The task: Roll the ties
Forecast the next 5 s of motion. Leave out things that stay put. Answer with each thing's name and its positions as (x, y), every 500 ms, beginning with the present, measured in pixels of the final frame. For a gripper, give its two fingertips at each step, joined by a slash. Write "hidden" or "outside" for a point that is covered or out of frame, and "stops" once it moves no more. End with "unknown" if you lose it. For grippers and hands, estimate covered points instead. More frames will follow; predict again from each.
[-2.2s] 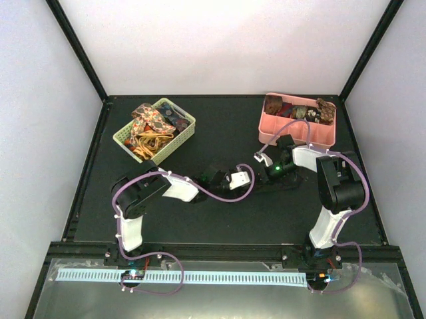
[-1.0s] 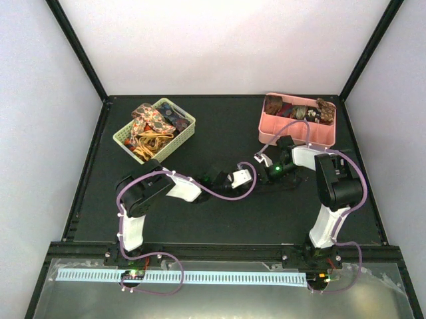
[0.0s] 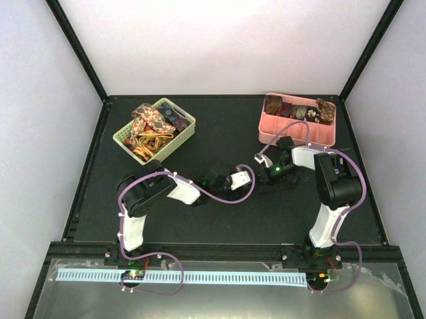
black tie: (269, 184) (269, 184) (268, 185) (267, 185) (267, 185) (267, 185) (266, 185) (265, 185) (263, 185) (259, 184) (249, 181)
robot's left gripper: (243, 178)/(249, 191) (245, 180)/(248, 187) (241, 177)/(248, 191) (240, 180)/(247, 197) (248, 180)/(252, 191) (243, 181)/(246, 190) (244, 181)/(247, 191) (242, 178)/(246, 193) (244, 173)/(249, 191) (230, 174)/(237, 192) (224, 172)/(234, 192)
robot's right gripper: (250, 185)/(250, 185) (250, 185)/(251, 185) (251, 186)/(252, 186) (253, 187)/(253, 187) (252, 187)/(253, 187) (251, 183)/(255, 184) (245, 185)/(249, 186) (248, 186)/(249, 186) (256, 186)/(256, 186) (246, 187)/(246, 187) (236, 182)/(237, 182)

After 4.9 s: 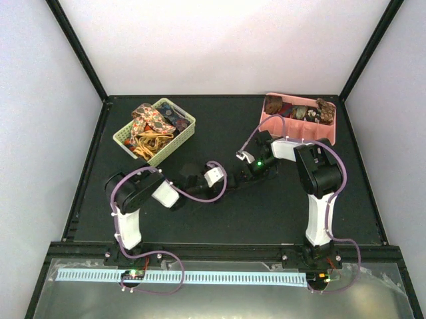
robot's left gripper: (224, 171)/(234, 190) (230, 174)/(238, 190) (232, 174)/(239, 188) (229, 176)/(236, 194) (235, 178)/(238, 188) (234, 181)/(237, 189) (234, 181)/(236, 189) stops
robot's right gripper: (236, 182)/(237, 182) (236, 183)/(237, 183) (238, 184)/(239, 184) (240, 185)/(240, 185) (240, 185)/(241, 185) (244, 170)/(247, 170) (245, 175)/(248, 175) (249, 183)/(252, 184) (248, 170)/(250, 170) (249, 172)/(251, 172) (253, 184)/(256, 184)

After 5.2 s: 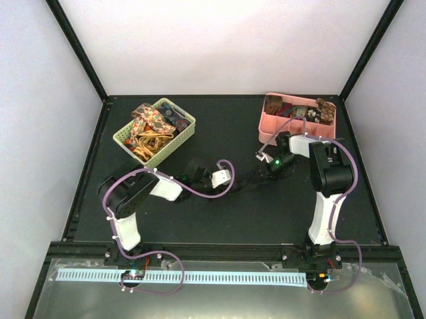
robot's left gripper: (230, 183)/(232, 191) (230, 183)/(233, 191) (230, 182)/(232, 191) (229, 183)/(232, 191) (231, 181)/(234, 189) (231, 180)/(234, 189) (228, 176)/(234, 193) (228, 173)/(236, 191) (236, 175)/(243, 190) (238, 178)/(241, 186) (237, 178)/(240, 185)
robot's right gripper: (253, 183)/(255, 183) (248, 169)/(250, 170) (251, 178)/(252, 178) (253, 183)/(255, 184) (238, 174)/(244, 175) (236, 181)/(238, 181) (239, 181)/(239, 181) (245, 182)/(245, 182) (245, 182)/(245, 182) (244, 180)/(248, 180) (240, 175)/(246, 176)

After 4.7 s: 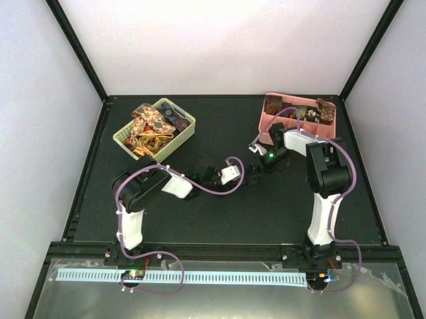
robot's left gripper: (236, 178)/(240, 186) (237, 178)/(240, 185) (235, 174)/(242, 189) (232, 171)/(241, 191) (239, 171)/(247, 189) (246, 172)/(251, 183) (243, 175)/(246, 183) stops
robot's right gripper: (245, 175)/(250, 176) (240, 177)/(243, 178) (246, 176)/(246, 176) (251, 177)/(252, 177) (251, 177)/(252, 177) (251, 177)/(252, 177) (250, 172)/(256, 172) (245, 172)/(251, 172) (249, 174)/(249, 174) (251, 170)/(262, 172) (249, 170)/(259, 174)

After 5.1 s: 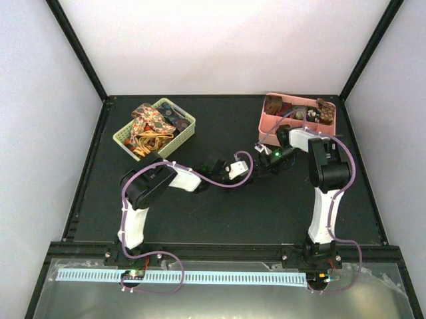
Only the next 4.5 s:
black tie: (246, 176) (246, 176) (247, 176) (247, 176) (248, 176) (248, 174) (249, 159) (259, 128) (279, 107) (316, 116)
robot's left gripper: (243, 176)/(245, 183) (243, 176)/(245, 183) (241, 172)/(247, 186) (237, 171)/(246, 191) (243, 173)/(248, 184) (238, 169)/(246, 190) (209, 152)/(220, 171) (184, 134)/(197, 154) (187, 142)/(198, 161) (188, 143)/(199, 161)
robot's right gripper: (247, 172)/(256, 176) (246, 175)/(252, 178) (248, 176)/(249, 177) (249, 178)/(249, 178) (248, 176)/(249, 176) (251, 174)/(252, 174) (255, 159)/(256, 159) (267, 127)/(267, 126) (289, 106)/(290, 105) (329, 111)/(329, 109)

